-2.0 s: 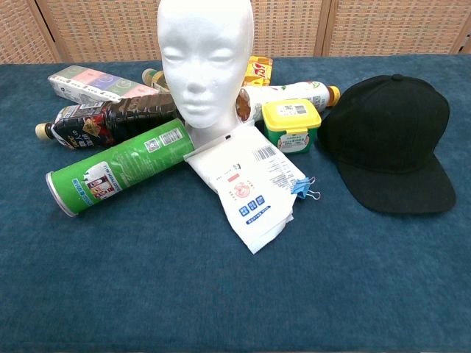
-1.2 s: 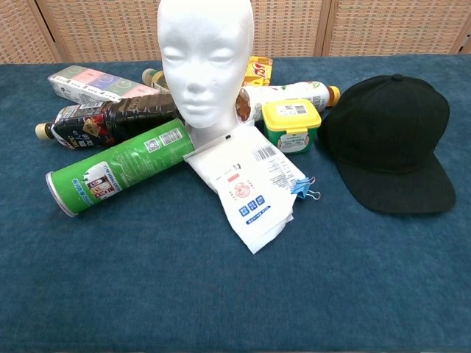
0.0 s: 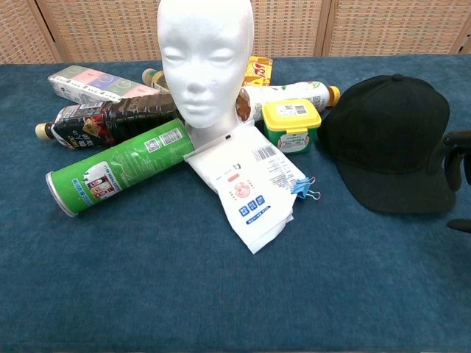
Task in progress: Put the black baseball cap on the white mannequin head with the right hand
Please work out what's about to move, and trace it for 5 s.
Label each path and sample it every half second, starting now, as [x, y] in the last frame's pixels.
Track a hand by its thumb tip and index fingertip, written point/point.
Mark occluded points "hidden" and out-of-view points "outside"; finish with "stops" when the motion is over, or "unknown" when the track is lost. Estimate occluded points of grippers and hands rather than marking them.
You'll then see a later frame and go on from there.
black baseball cap: [389, 142] [389, 142] [389, 142] [389, 142] [389, 142] [383, 123] [369, 97] [364, 91] [366, 74] stops
five-fingered robot hand: [447, 224]/[431, 173] [417, 224]/[405, 190] [412, 217]/[402, 187] [413, 218]/[402, 188] [410, 216]/[403, 190] [408, 187]/[406, 159] [407, 138]/[403, 114] [401, 129]/[395, 110] [403, 101]/[403, 87] [403, 107]/[397, 93] [400, 101]/[398, 87]

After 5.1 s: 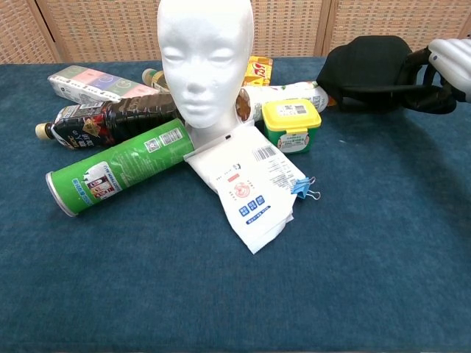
black baseball cap: [369, 74] [393, 63] [392, 16] [373, 3] hidden [300, 0] [279, 0] [245, 0] [210, 0] stops
five-fingered robot hand: [399, 100]/[398, 85] [426, 57]/[421, 32] [430, 3]/[422, 0] outside outside outside outside outside outside outside outside

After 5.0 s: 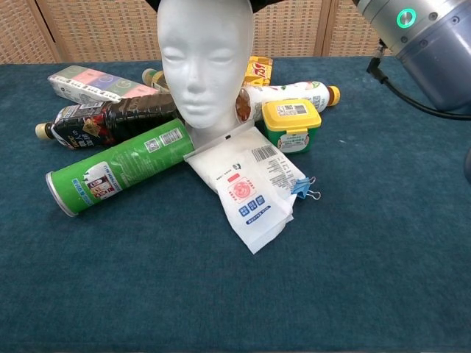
black baseball cap: [211, 0] [209, 0] [205, 2] [198, 4] [197, 6] [201, 12] [209, 16] [217, 19] stops
five-fingered robot hand: outside [246, 0]/[251, 0] [231, 1]/[237, 0] [216, 4]/[222, 0] [209, 8]/[215, 0] [213, 21]/[217, 0] [229, 20]/[223, 0] [255, 18]/[230, 7] [267, 44]/[233, 13] [270, 88]/[235, 0] [336, 98]/[295, 8]

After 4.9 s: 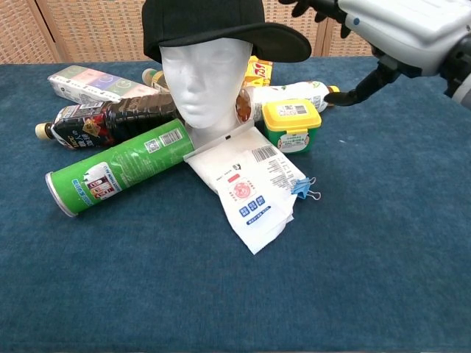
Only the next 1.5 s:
five-fingered robot hand: [325, 99]/[280, 1] [410, 92]/[391, 58] outside outside

